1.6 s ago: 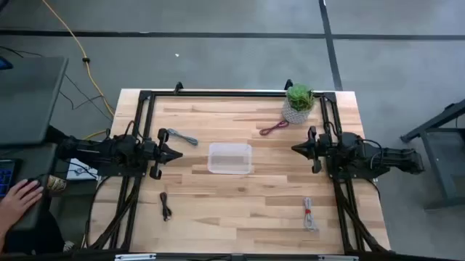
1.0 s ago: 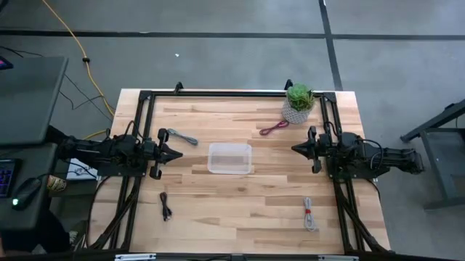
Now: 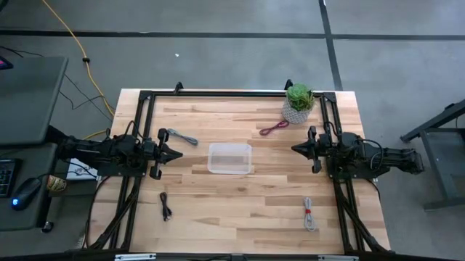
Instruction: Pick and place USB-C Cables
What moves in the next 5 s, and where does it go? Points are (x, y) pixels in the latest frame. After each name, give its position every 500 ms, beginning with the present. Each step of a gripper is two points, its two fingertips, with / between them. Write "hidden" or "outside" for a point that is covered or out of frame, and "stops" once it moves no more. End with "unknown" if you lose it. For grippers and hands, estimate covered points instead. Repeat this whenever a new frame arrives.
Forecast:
robot's right gripper: (292, 148)/(292, 148) (292, 149)/(292, 149) (292, 148)/(292, 148) (292, 149)/(292, 149) (292, 149)/(292, 149) (292, 149)/(292, 149) (292, 149)/(292, 149) (292, 149)/(292, 149) (292, 148)/(292, 148) (296, 142)/(296, 142) (298, 126)/(300, 121)

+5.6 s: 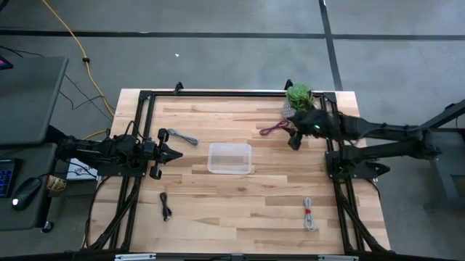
pink coiled cable: (274, 128) (274, 128) (274, 128) (275, 129) (275, 129) (274, 130) (263, 135) (253, 139) (239, 146) (232, 154) (233, 159)
robot's right gripper: (283, 128)/(287, 121) (277, 133)/(279, 125) (274, 135)/(273, 128) (274, 134)/(274, 127) (274, 132)/(274, 131) (276, 131)/(276, 131) (272, 142)/(272, 142) (261, 149)/(261, 149) (237, 147)/(237, 147) (233, 157)/(233, 157) (234, 160)/(234, 160)

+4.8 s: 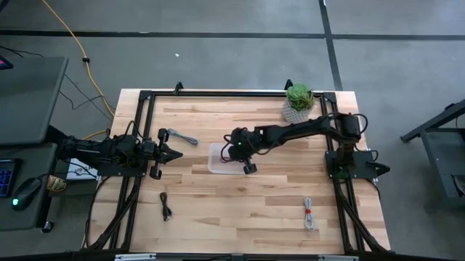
robot's left gripper: (182, 156)/(182, 156) (182, 156)/(182, 156) (182, 156)/(182, 156) (182, 156)/(182, 156) (182, 156)/(182, 156) (182, 156)/(182, 156) (180, 149)/(180, 150) (191, 124)/(194, 132) (184, 129)/(184, 140) (183, 134)/(181, 142) (183, 135)/(181, 142)
robot's right gripper: (234, 159)/(234, 159) (234, 161)/(234, 160) (234, 161)/(232, 155) (251, 158)/(249, 148) (260, 149)/(260, 139) (268, 134)/(268, 122) (267, 135)/(267, 123) stops

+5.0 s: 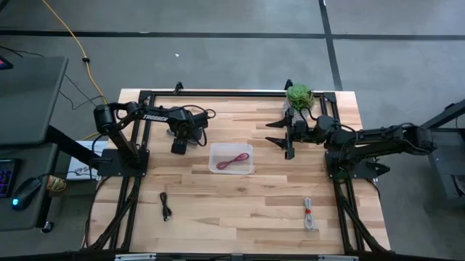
blue-grey coiled cable: (183, 137) (181, 138) (199, 133) (217, 128) (234, 138) (237, 153) (233, 154) stops
robot's left gripper: (183, 135)/(181, 142) (182, 138)/(182, 139) (187, 123)/(187, 123) (214, 122)/(214, 122) (235, 141)/(235, 141) (236, 157)/(236, 157) (235, 156)/(235, 156) (232, 157)/(232, 157) stops
robot's right gripper: (266, 137)/(266, 126) (265, 137)/(266, 126) (265, 137)/(266, 126) (265, 137)/(266, 126) (265, 138)/(265, 126) (265, 138)/(265, 127) (265, 138)/(265, 127) (265, 138)/(265, 127) (265, 138)/(265, 127) (270, 131)/(273, 121) (275, 125)/(280, 115)

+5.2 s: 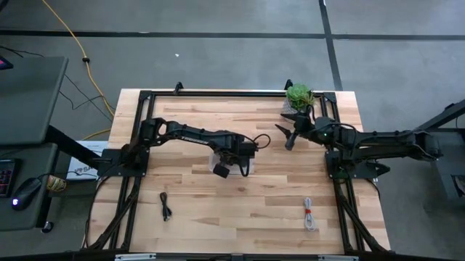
robot's left gripper: (230, 158)/(230, 158) (230, 156)/(230, 156) (231, 154)/(230, 156) (228, 152)/(225, 159) (231, 135)/(228, 146) (225, 115)/(226, 127) (202, 119)/(205, 130) (198, 121)/(201, 131) stops

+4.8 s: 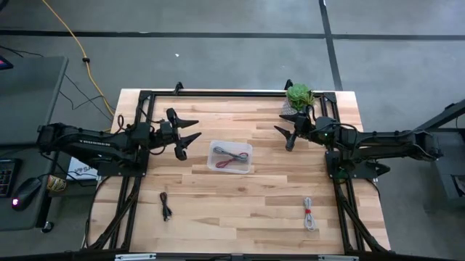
robot's right gripper: (274, 126)/(279, 117) (274, 126)/(279, 117) (273, 142)/(276, 135) (309, 193)/(316, 186) (306, 211)/(315, 205) (304, 213)/(313, 208) (304, 211)/(312, 206) (305, 210)/(313, 205) (308, 209)/(310, 207) stops

